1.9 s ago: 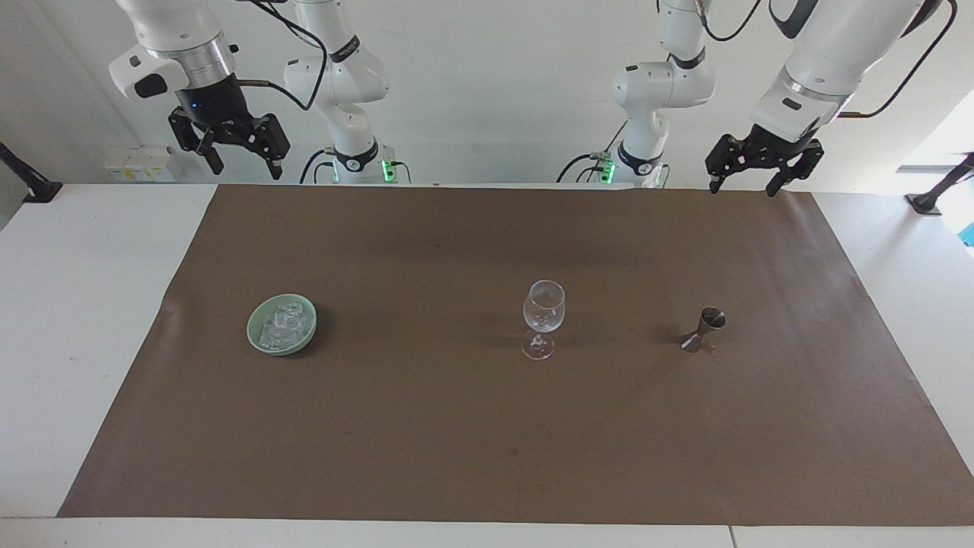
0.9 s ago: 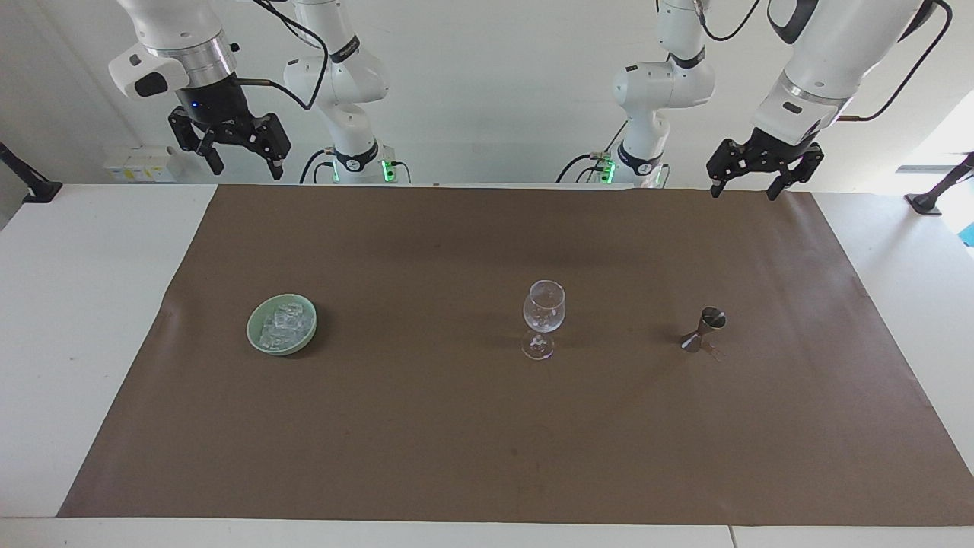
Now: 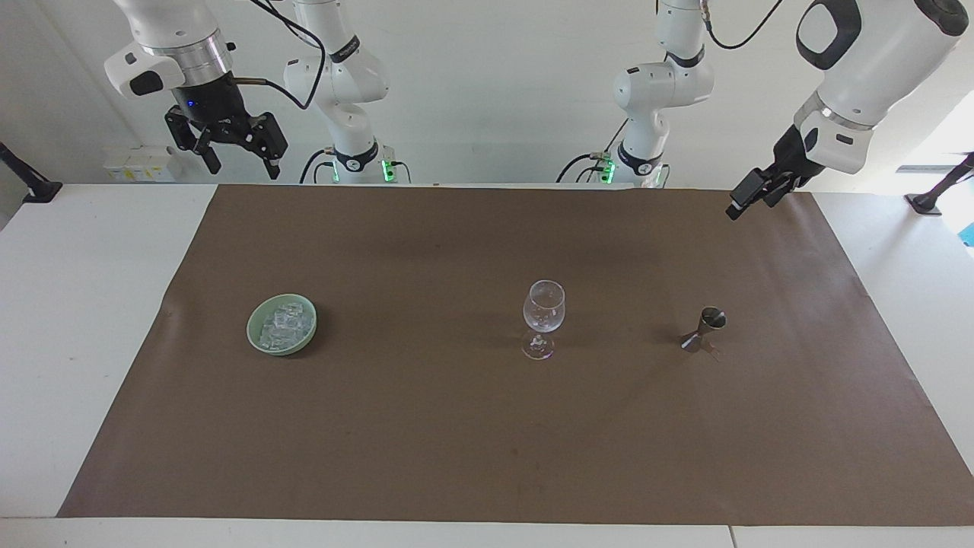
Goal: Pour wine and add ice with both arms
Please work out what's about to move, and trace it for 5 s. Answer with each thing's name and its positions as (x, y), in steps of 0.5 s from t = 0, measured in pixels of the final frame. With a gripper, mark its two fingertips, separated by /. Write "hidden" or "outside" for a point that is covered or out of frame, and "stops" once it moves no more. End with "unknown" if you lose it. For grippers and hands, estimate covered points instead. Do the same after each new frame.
robot's left gripper: (733, 215)/(767, 203) (752, 246)/(755, 219) (764, 272)/(744, 240) (757, 286)/(727, 255) (749, 296)/(712, 269) (731, 313)/(694, 287) (718, 327)/(681, 304) (716, 333)/(677, 311) (724, 342)/(683, 320) (727, 347)/(685, 325) (717, 348)/(686, 332)
robot's right gripper: (218, 170)/(273, 175) (225, 189)/(277, 194) (229, 187)/(280, 192) (232, 183)/(283, 188) (233, 182)/(284, 187) (231, 181)/(282, 187) (232, 181)/(284, 184) (229, 166)/(281, 170) (230, 157)/(282, 161) (231, 161)/(284, 165) (226, 170)/(279, 174)

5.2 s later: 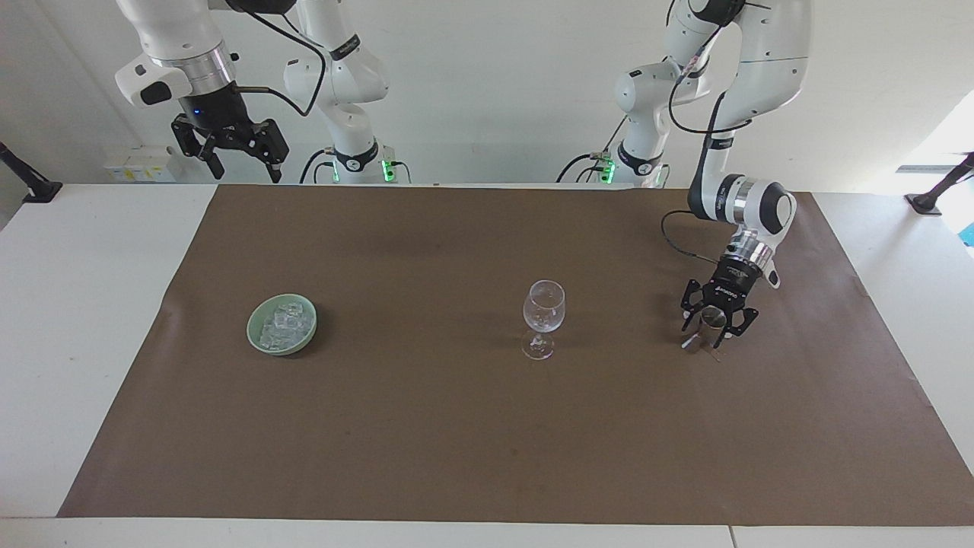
metal jigger: (703, 329) (703, 329) (705, 330) (711, 332) (702, 338) (663, 316) (616, 302) (591, 295) (580, 295) stops
robot's left gripper: (717, 348)/(687, 333) (712, 347)/(692, 337) (706, 345)/(697, 340) (712, 348)/(702, 343) (704, 355)/(694, 349) (664, 334)/(653, 329) (617, 322)/(607, 315) (591, 313)/(582, 308) (577, 311)/(569, 306) stops

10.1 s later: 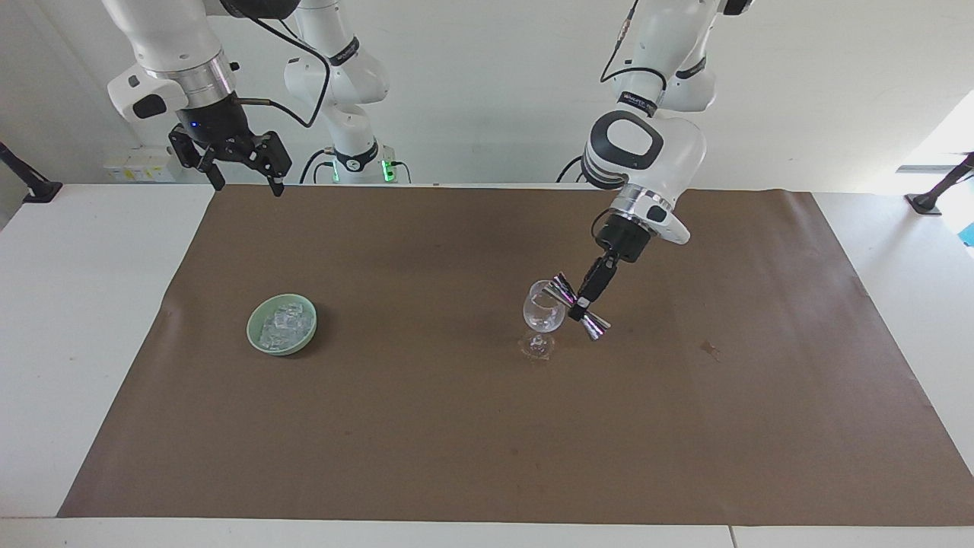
metal jigger: (577, 306) (595, 297) (622, 292) (656, 297) (694, 310) (720, 323) stops
clear ice cube: (282, 318) (282, 318) (282, 318) (282, 318) (282, 318) (282, 318) (281, 319) (280, 312) (300, 293) (379, 274) (462, 260)
robot's left gripper: (575, 320)/(574, 320) (592, 312)/(586, 309) (630, 309)/(621, 304) (656, 314)/(646, 308) (699, 328)/(689, 322) (716, 341)/(707, 335) (718, 345)/(709, 338) (713, 346)/(705, 339) stops
robot's right gripper: (222, 187)/(278, 192) (230, 217)/(283, 222) (249, 249)/(298, 253) (254, 281)/(299, 286) (258, 309)/(299, 311) (261, 318)/(295, 317) (270, 320)/(292, 319) (275, 319)/(285, 318) (293, 292)/(305, 291) (377, 274)/(389, 273) (461, 262)/(472, 259)

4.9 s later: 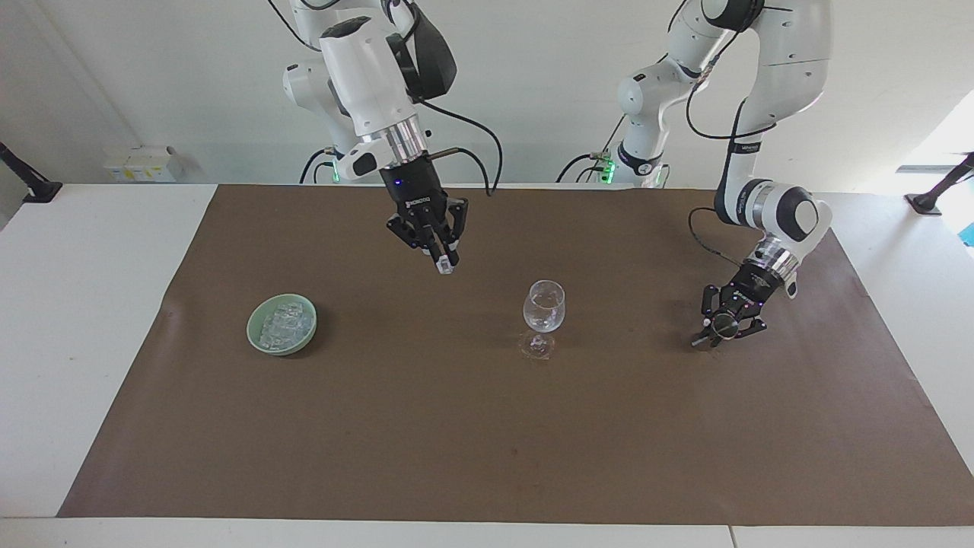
clear ice cube: (444, 265) (502, 254) (534, 254) (540, 257) (543, 278) (543, 320) stops
robot's left gripper: (714, 347)/(704, 340) (732, 352)/(694, 325) (739, 348)/(703, 318) (772, 348)/(742, 317) (796, 345)/(778, 317) (803, 333)/(801, 310) (789, 307)/(809, 292) (764, 262)/(805, 253) (716, 228)/(765, 222) (717, 217)/(766, 211) (717, 210)/(770, 210)
robot's right gripper: (442, 266)/(453, 264) (508, 253)/(519, 251) (533, 256)/(543, 254) (539, 258)/(550, 255) (533, 259)/(558, 252) (519, 259)/(565, 245) (461, 249)/(505, 245) (371, 225)/(417, 227) (301, 234)/(349, 236) (282, 230)/(331, 233) (273, 222)/(324, 225)

